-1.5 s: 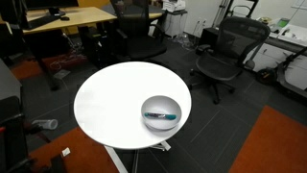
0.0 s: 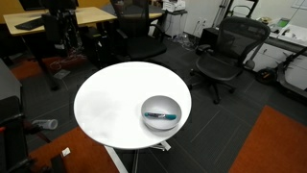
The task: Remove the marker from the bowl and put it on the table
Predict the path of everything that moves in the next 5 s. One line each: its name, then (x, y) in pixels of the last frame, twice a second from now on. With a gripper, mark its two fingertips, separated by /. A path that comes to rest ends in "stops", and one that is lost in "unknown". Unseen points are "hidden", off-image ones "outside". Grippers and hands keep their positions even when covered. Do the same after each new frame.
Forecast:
gripper: (66, 56)/(75, 46) (104, 70)/(112, 57) (133, 83)/(139, 69) (148, 98)/(153, 83) (150, 101)/(155, 87) (149, 103)/(154, 88) (158, 111)/(161, 95) (163, 116)/(166, 100) (165, 121)/(167, 105) (165, 124)/(167, 109) (167, 123)/(167, 115)

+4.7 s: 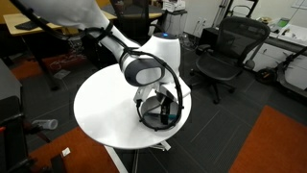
teal-capped marker: (160, 116) (161, 116) (159, 107) (158, 97) (149, 86) (134, 74) (135, 70) (150, 74) (158, 80) (162, 83) (162, 87)
gripper: (166, 124)/(167, 112) (167, 121)/(168, 117) (171, 118)/(172, 115) (173, 105)/(173, 102) (157, 91)/(157, 89) (139, 77)/(140, 75) (140, 70)/(141, 68) (157, 78)/(157, 75) (166, 84)/(166, 82) (168, 86)/(168, 84) (169, 88)/(169, 83)

